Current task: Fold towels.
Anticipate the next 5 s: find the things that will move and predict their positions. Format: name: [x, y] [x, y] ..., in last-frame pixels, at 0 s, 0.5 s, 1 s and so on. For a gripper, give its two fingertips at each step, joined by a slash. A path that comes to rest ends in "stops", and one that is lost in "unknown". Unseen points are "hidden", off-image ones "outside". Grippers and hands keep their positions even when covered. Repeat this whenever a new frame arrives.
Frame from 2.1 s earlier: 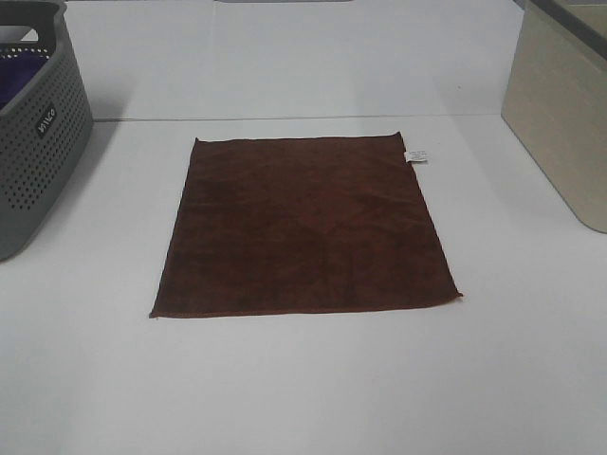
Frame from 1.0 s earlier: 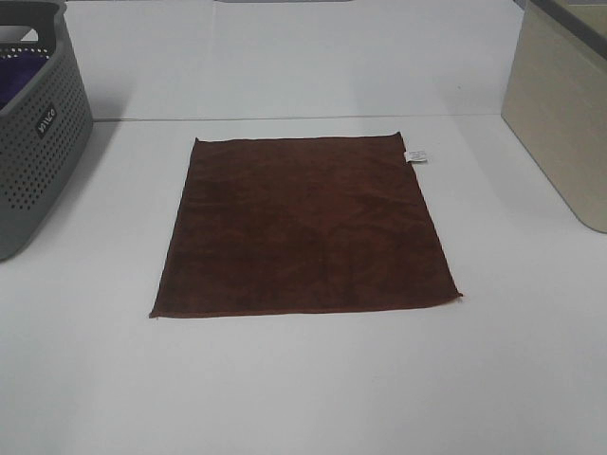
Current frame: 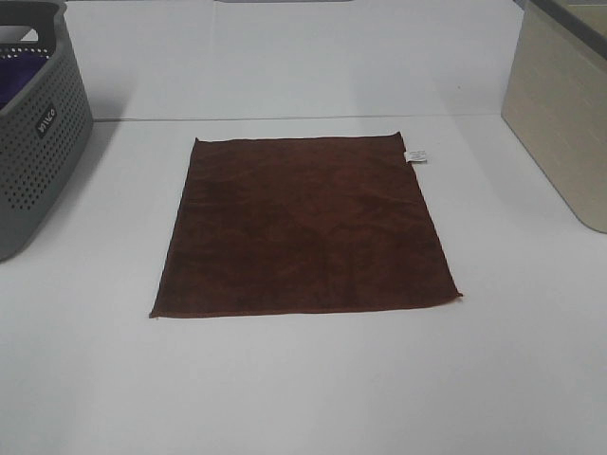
left gripper: outside outside outside outside outside outside outside [26, 227]/[0, 265] [80, 236]/[36, 273] [147, 247]/[94, 287] [194, 248]/[151, 288]
right gripper: outside outside outside outside outside outside outside [571, 173]/[605, 194] [521, 209]/[568, 226] [467, 247]/[519, 268] [434, 251]/[480, 281]

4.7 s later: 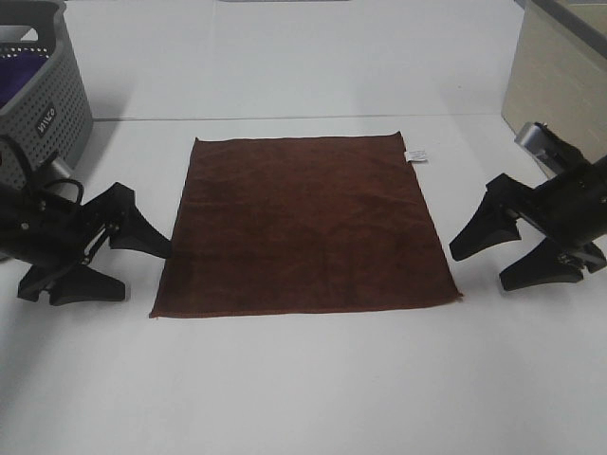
brown towel: [303, 227] [306, 227] [302, 226] [301, 227] [302, 279] [302, 245] [303, 202] [302, 207] stops
left gripper: [171, 251]/[124, 294] [215, 245]/[175, 283] [213, 274]/[206, 280] [199, 286]/[193, 292] [177, 356]/[171, 363] [184, 264]/[178, 270] [194, 169]/[188, 174] [208, 179]/[196, 187] [226, 170]/[174, 191] [205, 174]/[149, 197] [226, 180]/[177, 200]
right gripper: [452, 255]/[503, 284] [419, 248]/[461, 278] [399, 270]/[416, 277] [415, 277]/[423, 281] [432, 347]/[439, 352] [416, 252]/[422, 256] [400, 147]/[407, 151] [397, 175]/[410, 181] [375, 173]/[422, 200] [389, 169]/[445, 195] [390, 171]/[446, 197]

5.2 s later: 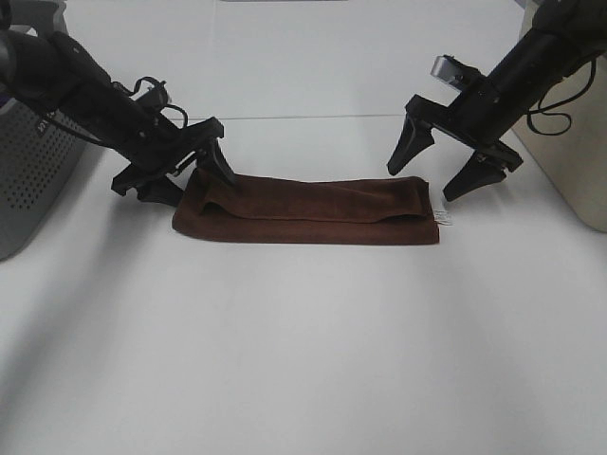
brown towel: [304, 211] [293, 208] [232, 190] [256, 196] [280, 203] [289, 206] [289, 206] [291, 206] stops
left gripper: [234, 182]/[188, 202] [198, 179]/[191, 184] [175, 111]/[168, 114] [252, 114]/[224, 127] [328, 118]/[279, 140] [331, 113]/[277, 135] [278, 93]/[227, 117] [258, 89]/[209, 116] [260, 94]/[211, 121] outside outside
right gripper: [390, 172]/[446, 197] [390, 171]/[446, 197] [387, 168]/[442, 195] [380, 160]/[433, 191] [374, 153]/[425, 187] [347, 135]/[389, 179] [307, 133]/[339, 182] [301, 147]/[330, 195] [330, 145]/[368, 185] [379, 101]/[435, 133] [437, 87]/[510, 110]

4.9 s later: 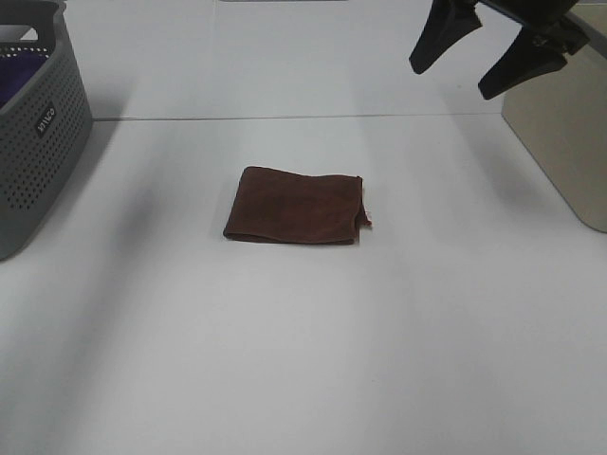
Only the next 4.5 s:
right gripper: [414, 69]/[484, 95] [498, 160]/[570, 180] [585, 351]/[603, 372] outside outside outside outside outside outside outside

